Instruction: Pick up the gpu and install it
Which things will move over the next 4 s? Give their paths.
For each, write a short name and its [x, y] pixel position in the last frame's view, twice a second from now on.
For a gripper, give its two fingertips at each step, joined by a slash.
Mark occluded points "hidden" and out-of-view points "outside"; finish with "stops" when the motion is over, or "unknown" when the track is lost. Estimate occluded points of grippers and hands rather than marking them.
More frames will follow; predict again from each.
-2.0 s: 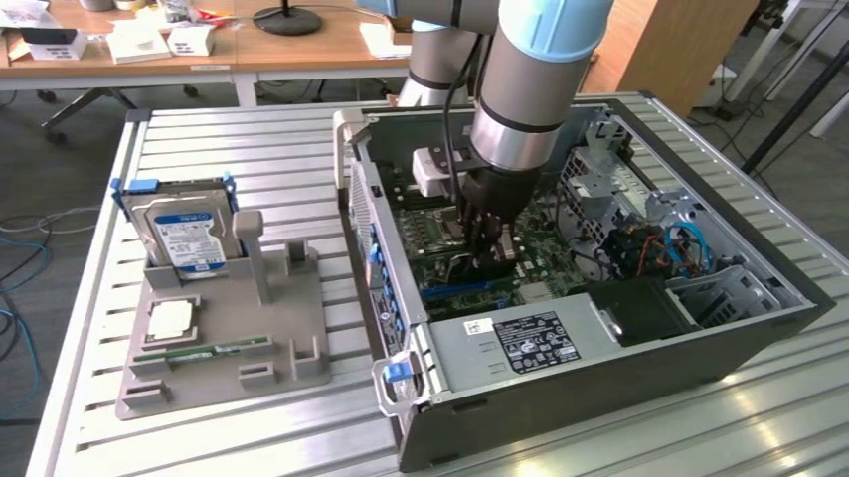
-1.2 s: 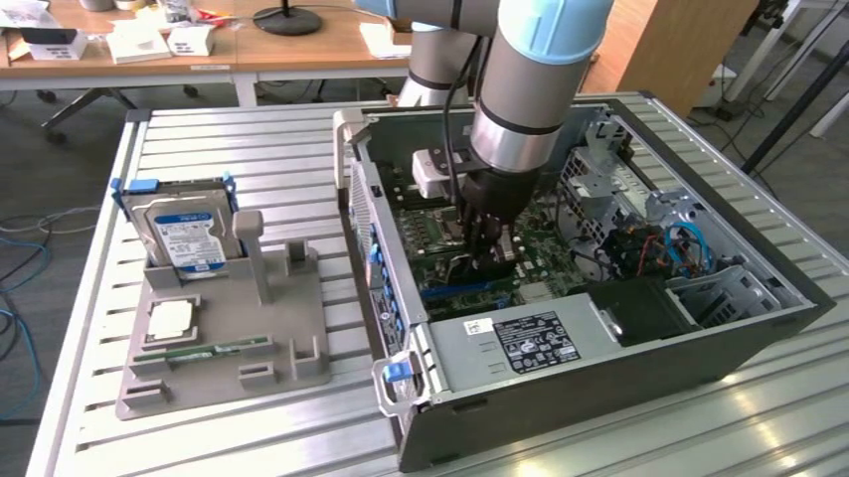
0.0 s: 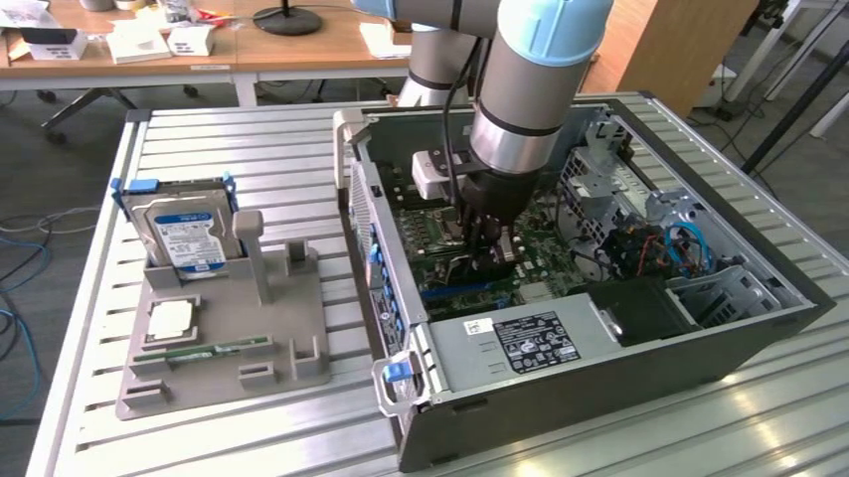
gripper: [467, 264]/[471, 275] [467, 264]/[471, 275] [467, 264]/[471, 275] [467, 264]/[471, 275] [466, 262]/[473, 277] [465, 260]/[473, 279] [466, 256]/[474, 275] [469, 246]/[477, 265] [472, 236]/[480, 256]

